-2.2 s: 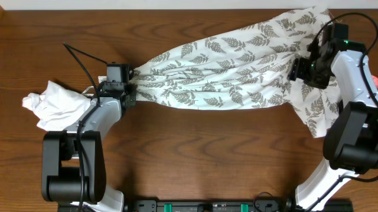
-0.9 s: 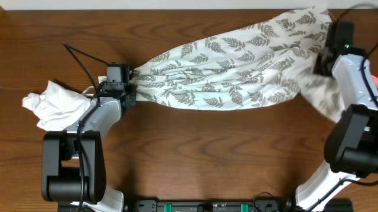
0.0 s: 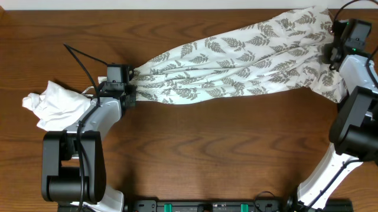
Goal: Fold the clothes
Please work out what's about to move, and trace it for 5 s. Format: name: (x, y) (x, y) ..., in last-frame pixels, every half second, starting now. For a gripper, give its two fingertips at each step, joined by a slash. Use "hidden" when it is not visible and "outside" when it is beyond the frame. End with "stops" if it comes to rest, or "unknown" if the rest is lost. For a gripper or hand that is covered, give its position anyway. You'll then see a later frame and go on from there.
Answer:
white fern-print dress: (251, 65) (251, 65) (251, 65) (251, 65) (250, 65) (250, 65) (250, 65) (249, 63) (244, 57) stops
robot's left gripper: (119, 92)/(120, 92) (116, 94)/(118, 94) (117, 90)/(126, 89) (125, 90)/(127, 90) (110, 82)/(121, 79) (119, 84)/(120, 83) (120, 87)/(121, 87) (120, 88)/(121, 88) (121, 90)/(122, 89) (123, 90)/(126, 90) (128, 94)/(136, 93)
robot's right gripper: (338, 50)/(344, 49) (331, 53)/(345, 55) (312, 53)/(318, 55) (254, 62)/(263, 62) (261, 67)/(277, 68) (293, 66)/(312, 72) (315, 47)/(332, 60) (306, 59)/(306, 60) (319, 26)/(319, 26) (310, 23)/(310, 23) (297, 42)/(300, 45)

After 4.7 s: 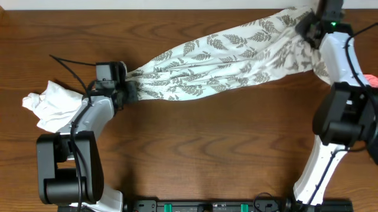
white fern-print dress: (245, 59) (245, 59) (242, 70) (230, 78) (237, 80) (240, 80) (241, 79) (242, 79) (244, 78) stops
robot's left gripper: (126, 91)/(134, 90) (128, 94)/(136, 93) (127, 99)/(139, 97) (120, 95)/(135, 92) (120, 94)/(136, 92) (117, 94)/(133, 91) (119, 98)/(135, 96) (130, 101)/(130, 101) (130, 102)/(130, 102) (130, 103)/(130, 103) (126, 108)/(137, 105)
robot's right gripper: (305, 32)/(305, 32) (299, 46)/(304, 50) (297, 70)/(304, 73) (267, 78)/(277, 79) (300, 74)/(313, 77) (326, 77)/(329, 78) (322, 67)/(334, 74) (316, 85)/(318, 86) (318, 97)/(318, 97) (355, 84)/(356, 84) (334, 59)/(348, 65)

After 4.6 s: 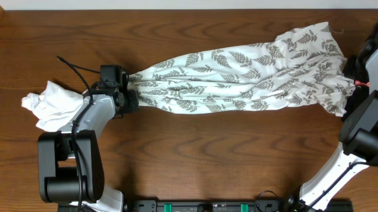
white fern-print dress: (246, 78) (246, 78) (246, 78) (246, 78) (246, 78) (246, 78) (244, 78) (240, 80) (237, 81) stops
robot's left gripper: (130, 103)/(130, 103) (123, 105)/(139, 101) (121, 93)/(143, 86) (121, 93)/(136, 89) (116, 93)/(137, 93) (125, 94)/(133, 96) (113, 86)/(114, 86) (112, 115)/(113, 115) (112, 115)/(113, 115) (112, 113)/(113, 113) (112, 111)/(113, 111)
robot's right gripper: (360, 76)/(362, 77) (319, 60)/(334, 67) (270, 55)/(287, 58) (271, 58)/(288, 60) (272, 59)/(288, 62) (272, 60)/(288, 62) (278, 61)/(296, 63) (303, 63)/(325, 69) (312, 69)/(327, 79) (341, 42)/(341, 42) (337, 53)/(353, 63)

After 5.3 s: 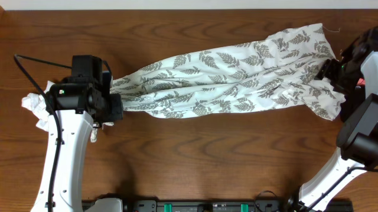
white fern-print dress: (237, 81) (237, 81) (245, 75) (248, 77) (233, 62) (248, 65) (236, 81) (239, 80) (241, 79) stops
robot's left gripper: (112, 111)/(113, 111) (112, 111)/(113, 111) (112, 111)/(113, 111) (112, 111)/(113, 111) (99, 40)/(100, 40) (105, 79)/(105, 79) (98, 74)/(99, 74) (97, 81)/(105, 80) (93, 91)/(105, 88) (110, 113)/(124, 106) (116, 115)/(131, 105)
robot's right gripper: (316, 77)/(333, 88) (323, 87)/(323, 87) outside outside outside outside outside (325, 41)/(342, 49) (334, 48)/(354, 61) (293, 51)/(318, 59) (294, 56)/(319, 64)

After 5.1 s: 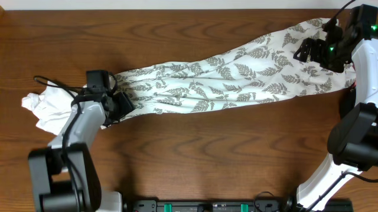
white fern-print dress: (243, 78) (243, 76) (246, 72) (243, 70) (223, 74) (231, 72) (243, 72) (245, 73) (248, 74) stops
robot's left gripper: (117, 114)/(131, 105) (123, 106)/(126, 103) (124, 90)/(124, 90) (109, 62)/(110, 62) (101, 51)/(101, 51) (189, 44)/(189, 44) (239, 81)/(239, 81) (253, 89)/(257, 92) (213, 73)/(231, 82) (194, 76)/(210, 85) (201, 77)/(201, 77)
robot's right gripper: (295, 56)/(319, 64) (295, 56)/(319, 64) (295, 56)/(319, 64) (295, 56)/(319, 64) (295, 56)/(319, 64) (320, 54)/(342, 68) (344, 45)/(364, 63) (341, 46)/(363, 63) (316, 43)/(342, 55) (303, 45)/(332, 52) (303, 45)/(332, 53)

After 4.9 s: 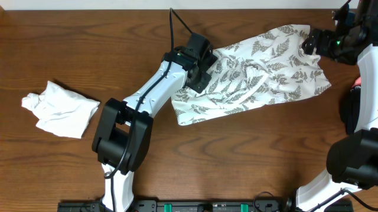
white fern-print dress: (248, 75) (248, 75) (248, 75) (248, 75) (248, 75) (248, 75) (248, 75) (243, 74) (219, 73) (190, 73) (204, 71)
robot's left gripper: (201, 80)/(201, 81) (208, 53)/(208, 54) (215, 59)/(216, 60) (199, 36)/(220, 55) (162, 68)/(189, 74) (164, 89)/(189, 84) (164, 88)/(184, 77) (182, 96)/(196, 89) (182, 85)/(182, 84) (150, 47)/(150, 47) (209, 52)/(210, 51)
robot's right gripper: (303, 45)/(332, 53) (304, 45)/(333, 53) (304, 46)/(333, 53) (303, 46)/(333, 54) (295, 66)/(321, 68) (312, 67)/(336, 74) (311, 67)/(335, 74) (311, 66)/(335, 74) (311, 66)/(334, 73) stops

